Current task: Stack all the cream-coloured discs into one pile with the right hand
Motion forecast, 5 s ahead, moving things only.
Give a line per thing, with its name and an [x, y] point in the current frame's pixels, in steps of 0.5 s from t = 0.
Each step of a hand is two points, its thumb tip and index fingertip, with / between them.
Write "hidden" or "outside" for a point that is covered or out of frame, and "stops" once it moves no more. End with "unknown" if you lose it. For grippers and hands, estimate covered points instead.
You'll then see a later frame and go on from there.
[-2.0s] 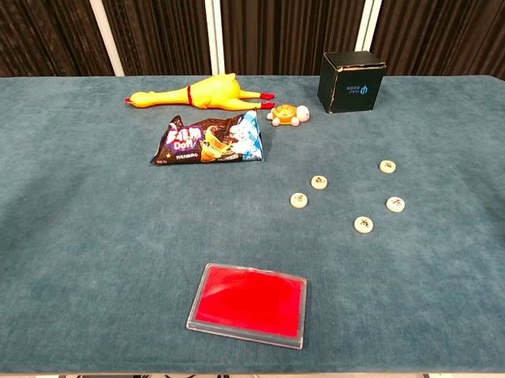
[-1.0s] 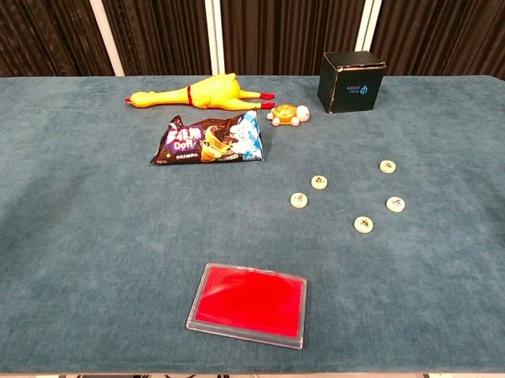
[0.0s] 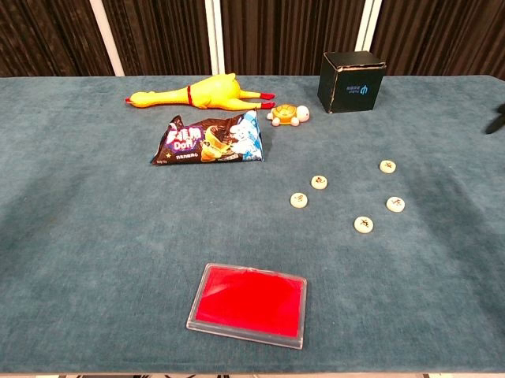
cream-coloured disc: [387, 166] [387, 166] [387, 166] [387, 166] [387, 166] [384, 164] [383, 165] [376, 157] [396, 163] [417, 184] [408, 191]
right robot hand: [503, 180]/[487, 132] [440, 183]/[421, 135] [407, 171]/[402, 146] [392, 166]/[390, 147] [390, 176]/[388, 160] [385, 169]/[384, 157] [383, 170]/[383, 158] [377, 163]/[375, 150] [399, 171]/[395, 155] [420, 191]/[414, 175] [411, 200]/[405, 183]

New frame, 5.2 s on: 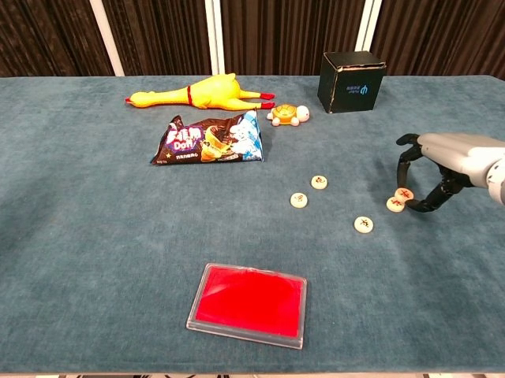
right robot hand: [407, 203]/[402, 187] [402, 205]/[397, 189] [401, 207]/[395, 191] [400, 207]/[395, 191] [399, 207]/[394, 191] [401, 205]/[394, 190] [403, 208]/[395, 190] [403, 207]/[395, 191] [391, 213]/[381, 194] [370, 225]/[357, 201] [364, 232]/[353, 209]

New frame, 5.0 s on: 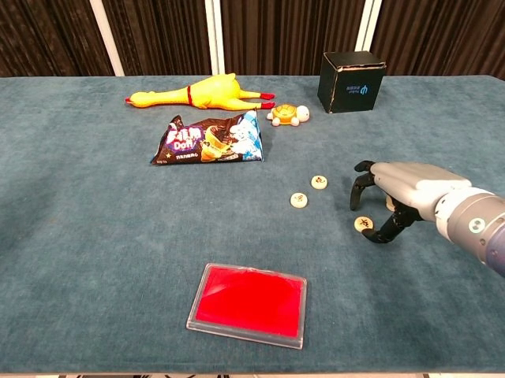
cream-coloured disc: [364, 224] [364, 224] [364, 217] [379, 196] [399, 184] [399, 191] stops
right robot hand: [364, 232]/[353, 209] [367, 232]/[360, 213] [366, 225]/[362, 208] [381, 204]/[376, 187] [400, 191]/[396, 175] [401, 198]/[396, 182] [400, 201]/[395, 185] [401, 203]/[396, 186] [401, 203]/[396, 187] [399, 203]/[393, 187] [383, 189]/[375, 171]

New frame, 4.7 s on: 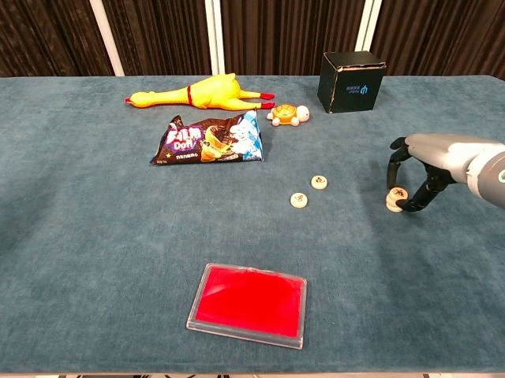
cream-coloured disc: [319, 182] [319, 182] [319, 182] [319, 182] [319, 182] [318, 182] [317, 175] [338, 167] [380, 170] [400, 180] [408, 186]
right robot hand: [398, 203]/[391, 187] [374, 180]/[365, 161] [342, 183]/[336, 163] [330, 189]/[325, 168] [324, 192]/[321, 172] [321, 191]/[321, 174] [318, 183]/[320, 168] [341, 175]/[342, 159] [384, 179]/[383, 162] [403, 188]/[401, 171] [412, 195]/[410, 178]

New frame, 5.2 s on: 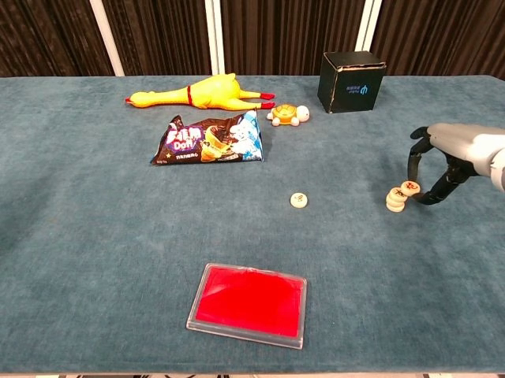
cream-coloured disc: [410, 188] [406, 189] [400, 189] [401, 189] [400, 189] [400, 189] [400, 189] [400, 189] hidden hidden [400, 189]
right robot hand: [414, 197]/[412, 180] [410, 197]/[408, 181] [404, 197]/[402, 181] [405, 197]/[402, 181] [405, 197]/[402, 181] [393, 188]/[386, 167] [372, 172]/[360, 143] [311, 187]/[302, 154] [304, 200]/[300, 175] [303, 212]/[301, 189] [301, 211]/[301, 192]

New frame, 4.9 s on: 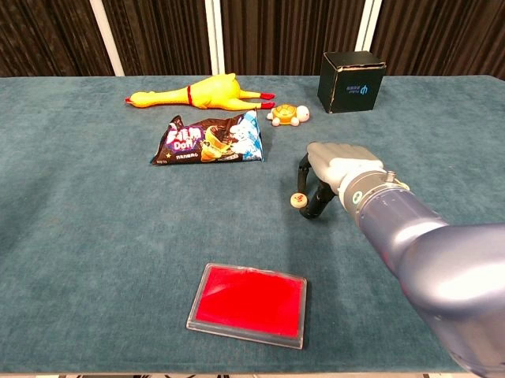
cream-coloured disc: [298, 200] [297, 202] [306, 194] [354, 166] [397, 171] [407, 179] [406, 184] [403, 184] stops
right robot hand: [301, 211]/[301, 192] [300, 209]/[301, 194] [309, 203]/[310, 186] [359, 174]/[357, 157] [401, 179]/[399, 163] [411, 187]/[410, 171] [409, 192]/[407, 176] [406, 192]/[404, 176] [406, 189]/[402, 175] [413, 184]/[407, 165] [441, 166]/[425, 124]

